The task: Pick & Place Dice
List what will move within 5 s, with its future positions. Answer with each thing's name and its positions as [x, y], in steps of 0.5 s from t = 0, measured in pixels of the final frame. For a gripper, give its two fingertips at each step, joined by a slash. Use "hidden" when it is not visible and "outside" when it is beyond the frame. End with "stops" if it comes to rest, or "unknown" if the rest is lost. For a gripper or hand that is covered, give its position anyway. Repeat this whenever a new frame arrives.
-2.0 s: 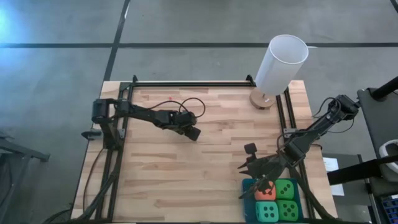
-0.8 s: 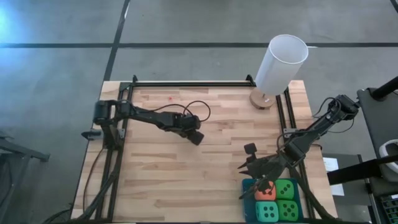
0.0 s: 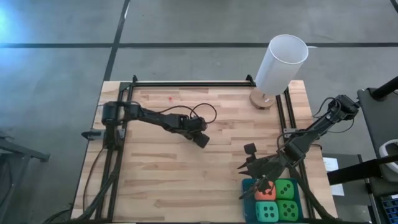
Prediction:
robot's left gripper: [198, 137]/[200, 138] [205, 140]/[207, 142] [206, 137]/[207, 139] [201, 133]/[203, 136] [198, 137]/[200, 140] stops
robot's right gripper: [239, 172]/[238, 169] [239, 173]/[238, 169] [239, 172]/[238, 169] [239, 173]/[238, 169] [235, 170]/[233, 164] [223, 167]/[221, 159] [216, 158]/[215, 150] [212, 148]/[212, 141] [210, 148]/[209, 142] stops

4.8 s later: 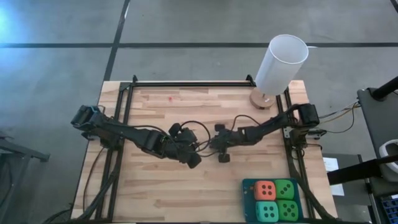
small purple die: [210, 145] [220, 153] [239, 173] [247, 183] [251, 188] stops
robot's left gripper: [197, 140]/[199, 143] [197, 140]/[199, 143] [197, 139]/[199, 142] [197, 139]/[199, 142] [197, 138]/[199, 141] [197, 137]/[199, 140] [194, 134]/[196, 137] [181, 121]/[183, 122] [165, 104]/[167, 105] [160, 95]/[163, 96] [164, 93]/[166, 93]
robot's right gripper: [210, 146]/[210, 144] [219, 153]/[218, 151] [240, 177]/[239, 175] [249, 185]/[247, 183] [249, 185]/[246, 182] [250, 186]/[246, 182] [247, 186]/[245, 184] [249, 183]/[247, 180] [238, 158]/[237, 155] [236, 144]/[237, 141] [235, 138]/[236, 136]

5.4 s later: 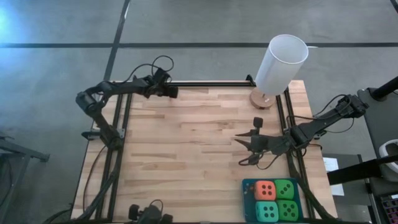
robot's left gripper: [165, 91]/[168, 92] [167, 94]/[169, 95] [167, 98]/[170, 98] [175, 101]/[177, 102] [173, 97]/[175, 98] [174, 99]/[177, 99] [175, 98]/[178, 98] [175, 98]/[178, 99] [178, 101]/[181, 102] [183, 106]/[186, 106] [189, 110]/[191, 111]

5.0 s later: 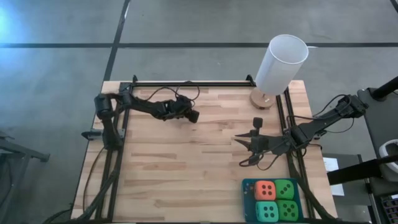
robot's left gripper: [189, 110]/[191, 111] [192, 107]/[194, 108] [187, 104]/[190, 105] [187, 106]/[190, 107] [190, 109]/[193, 110] [192, 111]/[194, 112] [195, 113]/[197, 115] [198, 112]/[200, 113] [196, 108]/[198, 109] [194, 109]/[196, 110] [193, 110]/[195, 111]

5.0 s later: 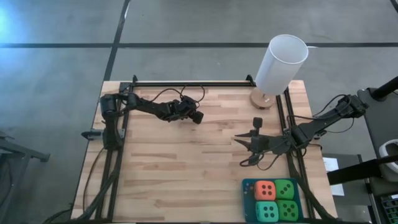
robot's left gripper: [193, 110]/[195, 111] [196, 111]/[198, 112] [198, 114]/[201, 116] [202, 119]/[204, 121] [205, 120]/[207, 122] [200, 113]/[201, 115] [193, 118]/[195, 120] stops
robot's right gripper: [235, 139]/[235, 136] [235, 139]/[235, 136] [235, 139]/[235, 136] [235, 139]/[235, 136] [234, 139]/[235, 136] [232, 142]/[233, 135] [223, 137]/[224, 130] [211, 132]/[212, 127] [207, 125]/[208, 121] [205, 122]/[206, 118] [205, 120]/[206, 116]

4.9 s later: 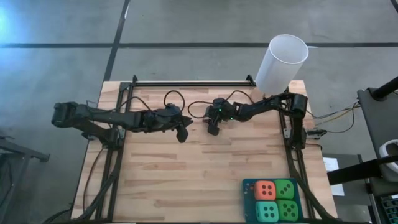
small red die: [206, 119] [206, 121] [206, 122] [205, 122] [205, 122] [205, 123] [203, 123] [201, 123] [202, 123] [206, 124] [215, 137]
robot's right gripper: [203, 121]/[204, 117] [205, 120]/[206, 117] [204, 123]/[205, 119] [204, 123]/[204, 119] [204, 124]/[204, 120] [203, 124]/[203, 119] [202, 125]/[202, 119] [201, 125]/[201, 120] [201, 123]/[201, 122] [204, 123]/[203, 122] [217, 141]/[216, 139]

